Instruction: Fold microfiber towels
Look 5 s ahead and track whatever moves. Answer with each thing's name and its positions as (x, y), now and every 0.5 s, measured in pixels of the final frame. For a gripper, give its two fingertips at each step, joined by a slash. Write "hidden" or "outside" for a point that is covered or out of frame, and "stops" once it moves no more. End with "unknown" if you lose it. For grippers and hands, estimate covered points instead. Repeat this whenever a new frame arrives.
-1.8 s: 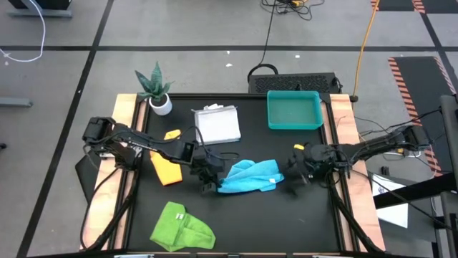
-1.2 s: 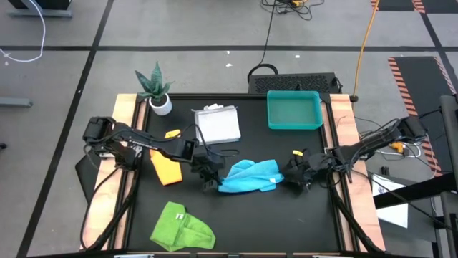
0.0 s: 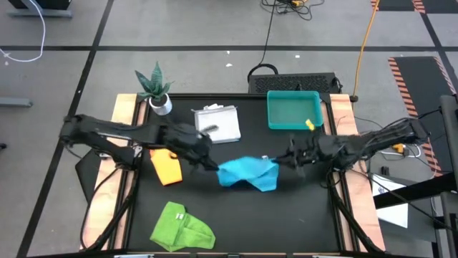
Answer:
blue microfiber towel: (249, 173) (241, 135) (239, 131) (245, 178) (247, 197) (245, 189) (246, 187) stops
left gripper: (218, 170)/(219, 168) (206, 125)/(206, 123) (202, 128)/(203, 125) (213, 199)/(213, 197) (215, 223)/(215, 221) (211, 188)/(212, 186) (211, 179)/(212, 177) (214, 179)/(218, 174) (218, 179)/(225, 170) (220, 178)/(226, 172) (223, 177)/(225, 174)
right gripper: (273, 162)/(273, 160) (270, 115)/(269, 113) (273, 115)/(272, 112) (285, 182)/(284, 180) (284, 201)/(283, 199) (271, 172)/(270, 170) (270, 164)/(270, 162) (270, 162)/(269, 160) (270, 161)/(268, 158) (271, 170)/(270, 168) (273, 183)/(271, 180)

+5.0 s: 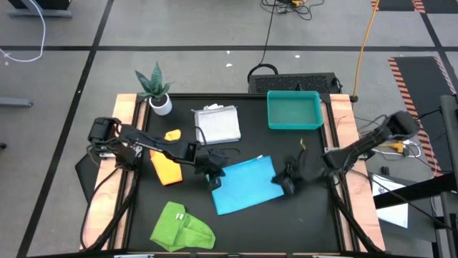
blue microfiber towel: (246, 185) (246, 185) (245, 187) (254, 180) (255, 178) (255, 178) (255, 181) (258, 190) (260, 195) stops
left gripper: (223, 177)/(225, 174) (222, 179)/(225, 177) (221, 185)/(223, 183) (228, 193)/(230, 191) (238, 167)/(245, 164) (248, 153)/(251, 150) (241, 160)/(244, 158) (251, 184)/(255, 180) (244, 215)/(248, 209) (235, 226)/(239, 221) (235, 225)/(238, 221)
right gripper: (273, 183)/(271, 180) (279, 194)/(277, 191) (283, 189)/(281, 186) (283, 164)/(281, 161) (269, 173)/(266, 168) (262, 211)/(259, 208) (261, 218)/(259, 215) (280, 226)/(277, 222) (290, 232)/(286, 226) (285, 231)/(282, 225) (282, 229)/(280, 224)

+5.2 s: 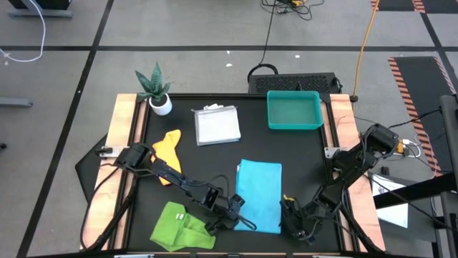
blue microfiber towel: (258, 196) (258, 196) (258, 198) (258, 198) (258, 192) (257, 184) (257, 182) (258, 179) (258, 178) stops
left gripper: (235, 224)/(238, 221) (234, 224)/(237, 221) (235, 223)/(238, 220) (237, 212)/(239, 210) (237, 192)/(239, 189) (235, 178)/(237, 175) (233, 175)/(236, 171) (237, 172)/(240, 166) stops
right gripper: (281, 229)/(279, 224) (278, 229)/(276, 226) (278, 231)/(277, 229) (278, 219)/(277, 217) (277, 193)/(276, 191) (275, 172)/(274, 170) (274, 168)/(272, 166) (275, 166)/(273, 164) stops

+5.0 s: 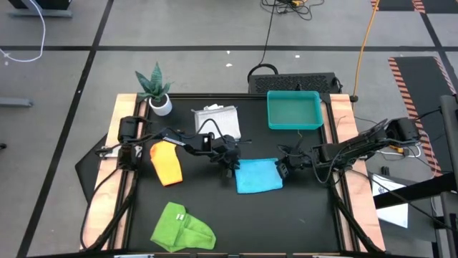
left gripper: (238, 169)/(240, 164) (242, 168)/(244, 163) (246, 168)/(249, 163) (246, 166)/(249, 162) (248, 163)/(251, 160) (242, 175)/(245, 172) (238, 185)/(241, 182) (228, 177)/(232, 171) (228, 174)/(232, 167) (232, 173)/(235, 166) (236, 171)/(237, 166)
right gripper: (276, 165)/(275, 162) (279, 176)/(277, 172) (282, 186)/(280, 183) (278, 183)/(276, 181) (278, 185)/(276, 183) (278, 175)/(276, 172) (277, 165)/(276, 162) (282, 168)/(280, 162) (282, 168)/(280, 163) (280, 167)/(278, 164) (278, 166)/(276, 164)

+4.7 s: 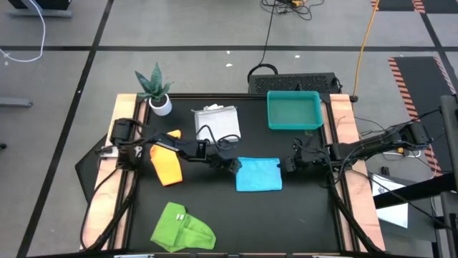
blue microfiber towel: (258, 175) (258, 175) (258, 175) (257, 173) (241, 156) (226, 138) (217, 127) (217, 125) stops
left gripper: (234, 172)/(236, 166) (237, 171)/(238, 166) (240, 169)/(240, 166) (238, 167)/(239, 164) (224, 151)/(225, 148) (211, 134)/(212, 131) (202, 123)/(204, 120) (202, 121)/(203, 119) (201, 124)/(204, 120) (201, 134)/(205, 129) (201, 139)/(204, 135)
right gripper: (279, 167)/(277, 164) (278, 166)/(276, 163) (276, 165)/(275, 163) (273, 162)/(272, 160) (260, 147)/(259, 145) (242, 130)/(241, 128) (232, 119)/(230, 117) (233, 115)/(232, 113) (234, 114)/(233, 112) (234, 114)/(232, 112) (235, 111)/(234, 108)

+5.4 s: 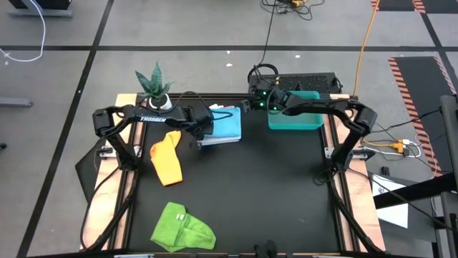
left gripper: (200, 140)/(203, 136) (201, 140)/(204, 137) (202, 141)/(205, 137) (200, 130)/(203, 126) (198, 122)/(200, 118) (198, 122)/(200, 117) (197, 121)/(200, 117) (195, 127)/(199, 122) (193, 132)/(198, 128) (190, 138)/(196, 134) (175, 148)/(181, 139)
right gripper: (238, 108)/(237, 103) (238, 110)/(236, 106) (233, 115)/(232, 112) (233, 113)/(231, 111) (231, 113)/(230, 111) (235, 112)/(233, 109) (233, 112)/(231, 110) (236, 122)/(234, 119) (240, 131)/(238, 128) (244, 142)/(241, 139) (248, 172)/(245, 169)

